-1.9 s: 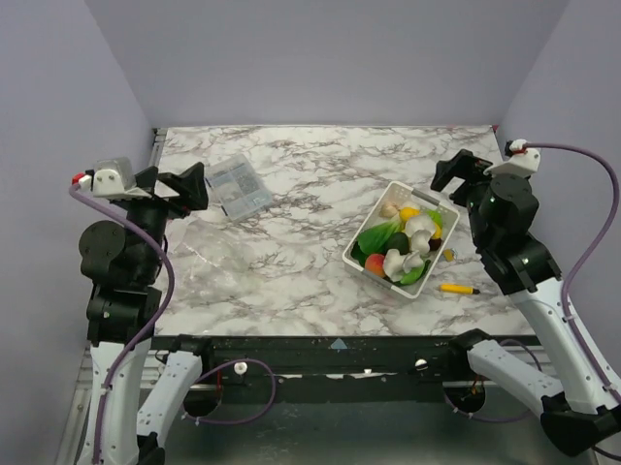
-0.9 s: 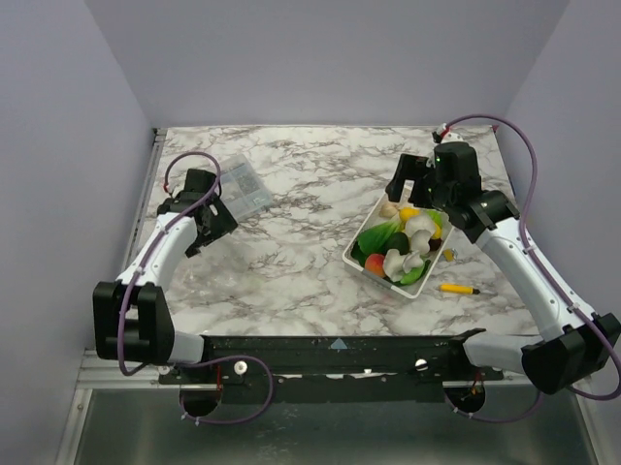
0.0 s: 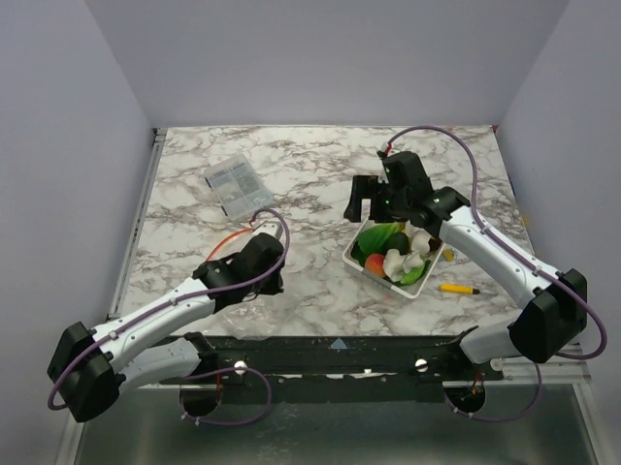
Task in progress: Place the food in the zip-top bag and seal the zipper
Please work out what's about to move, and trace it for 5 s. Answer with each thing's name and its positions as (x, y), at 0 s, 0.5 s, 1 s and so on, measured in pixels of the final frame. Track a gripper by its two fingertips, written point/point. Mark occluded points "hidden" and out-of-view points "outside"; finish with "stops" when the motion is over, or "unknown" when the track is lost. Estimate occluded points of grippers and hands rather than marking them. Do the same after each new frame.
clear zip-top bag with orange zipper: (250, 287) (247, 290) (247, 290) (246, 290) (251, 285) (279, 262) (285, 246) (286, 240) (284, 242) (283, 243) (200, 248)
robot's left gripper: (280, 281)/(281, 281) (270, 261)/(303, 266) (223, 231)/(257, 222) (221, 194)/(258, 191) (219, 201)/(255, 202) (222, 208)/(257, 200) (245, 231)/(258, 196) (257, 229)/(264, 194) (259, 228)/(264, 207) (251, 224)/(252, 223) (200, 225)/(201, 225)
robot's right gripper: (347, 213)/(379, 213) (341, 211)/(372, 212) (283, 251)/(311, 248) (268, 262)/(291, 259) (277, 256)/(277, 256) (303, 230)/(303, 230) (314, 221)/(314, 221) (312, 220)/(312, 220) (309, 223)/(309, 223) (302, 225)/(303, 224) (283, 219)/(306, 210)

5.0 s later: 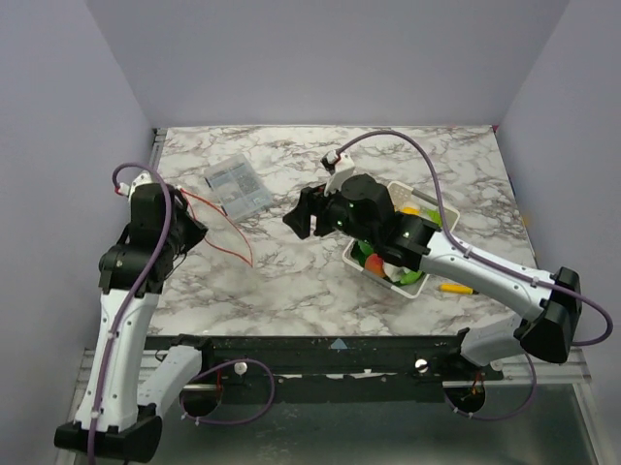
clear zip-top bag with orange zipper: (199, 248) (223, 249) (233, 250) (239, 250) (244, 258) (254, 259) (260, 260) stops
robot's left gripper: (201, 225)/(202, 225) (245, 227)/(245, 227) (266, 232)/(267, 232) (264, 238)/(267, 239) (269, 251)/(270, 251) (289, 247)/(289, 247) stops
robot's right gripper: (284, 218)/(306, 210) (274, 240)/(302, 235) (277, 243)/(294, 241) (280, 243)/(280, 243) (286, 255)/(286, 255) (308, 259)/(312, 259) (329, 248)/(352, 247) (361, 251)/(380, 250) (367, 257)/(384, 256) (368, 261)/(391, 259) (373, 262)/(389, 261)

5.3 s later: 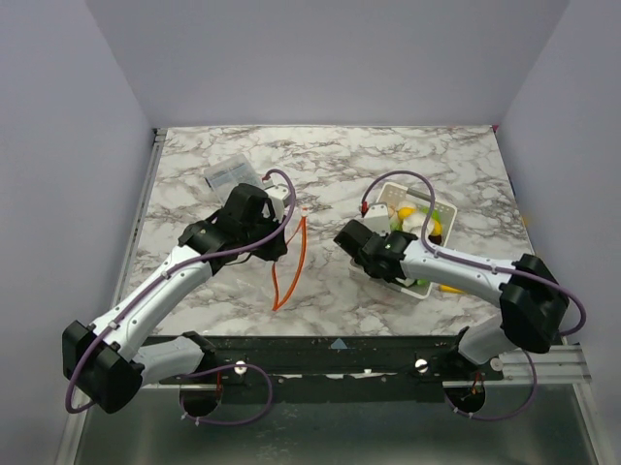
clear zip-top bag with orange zipper: (260, 260) (260, 260) (260, 260) (260, 260) (260, 260) (261, 260) (266, 260) (270, 260) (273, 257) stops
red-orange peach: hidden (381, 269) (380, 269) hidden (379, 276) (377, 267) (360, 261) (327, 260) (302, 265) (279, 269) (261, 268)
long yellow squash: (420, 221) (421, 221) (419, 221) (417, 220) (409, 218) stops
robot's right gripper: (377, 259)/(385, 257) (376, 245)/(383, 245) (377, 264)/(393, 263) (369, 268)/(395, 267) (376, 270)/(392, 268) (373, 255)/(390, 254) (364, 243)/(381, 242) (315, 252)/(327, 248) (296, 259)/(306, 255) (290, 256)/(309, 250) (330, 238)/(353, 235)

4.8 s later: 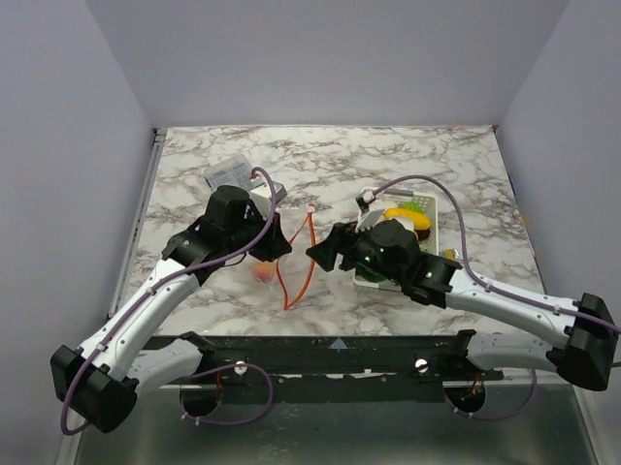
clear zip-top bag with orange zipper: (275, 256) (275, 256) (275, 256) (275, 256) (275, 256) (275, 256) (275, 256) (278, 260) (293, 262) (307, 266) (311, 265)
red-orange peach: (263, 270) (257, 264) (257, 264) (257, 264) (257, 264) (257, 264) (257, 264) (259, 266) (275, 273) (289, 277) (300, 287)
white oyster mushroom cluster: (405, 252) (405, 252) (405, 252) (405, 252) (405, 253) (406, 253) (407, 238) (400, 226) (364, 219) (329, 224) (332, 249)
robot's left gripper: (291, 247)/(291, 247) (291, 248)/(292, 248) (291, 248)/(292, 248) (291, 248)/(292, 248) (292, 249)/(292, 249) (292, 249)/(292, 249) (292, 249)/(292, 249) (296, 251)/(297, 252) (313, 248)/(313, 248) (321, 246)/(321, 246) (317, 244)/(318, 244)
robot's right gripper: (308, 249)/(329, 243) (379, 232)/(405, 237) (417, 214)/(439, 228) (392, 227)/(420, 237) (389, 235)/(416, 244) (398, 235)/(407, 238) (402, 213)/(412, 216) (394, 207)/(402, 210) (350, 204)/(358, 205) (313, 209)/(318, 208) (321, 237)/(324, 232)

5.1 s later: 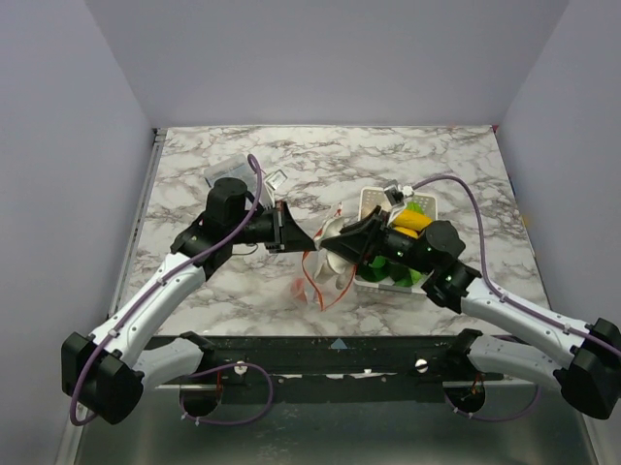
clear zip-top bag with orange zipper: (312, 264) (308, 266) (302, 265) (296, 258) stops
red-orange peach: (303, 289) (287, 289) (274, 286) stops
white oyster mushroom cluster: (333, 255) (313, 275) (304, 275) (299, 268) (302, 268) stops
dark green avocado: (398, 262) (398, 262) (398, 262) (398, 262) (398, 262) (398, 262) (398, 262) (397, 262) (395, 263) (391, 269) (387, 276)
robot's left gripper: (317, 244)/(317, 244) (315, 247)/(315, 247) (304, 246)/(305, 246) (286, 241)/(286, 241) stops
robot's right gripper: (323, 240)/(326, 235) (316, 260)/(327, 247) (324, 230)/(345, 225) (377, 216)/(403, 225) (398, 213)/(427, 225) (392, 213)/(424, 214) (379, 212)/(412, 209) (386, 215)/(416, 205) (385, 221)/(413, 210) (395, 216)/(405, 213) (397, 197)/(408, 195)

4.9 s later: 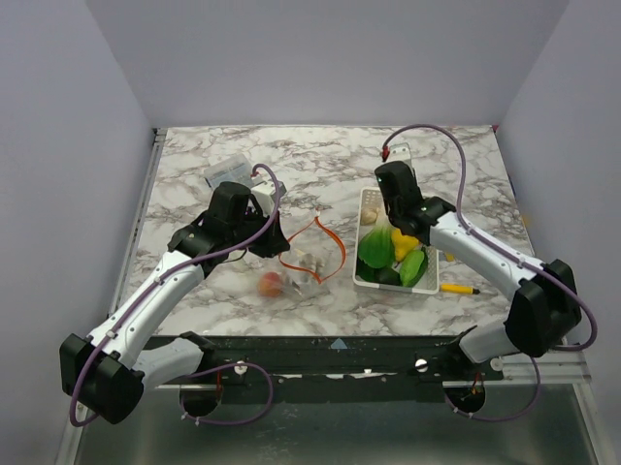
long yellow squash: hidden (398, 210) (357, 211) (317, 240) (309, 238) (294, 243) (284, 238) stops
robot's right gripper: (396, 198)/(408, 196) (394, 193)/(405, 193) (361, 192)/(369, 189) (324, 231)/(327, 224) (314, 230)/(319, 222) (303, 233)/(316, 216) (331, 212)/(352, 205) (388, 220)/(413, 226) (398, 240)/(422, 250) (404, 260)/(424, 268) (411, 249)/(423, 255)

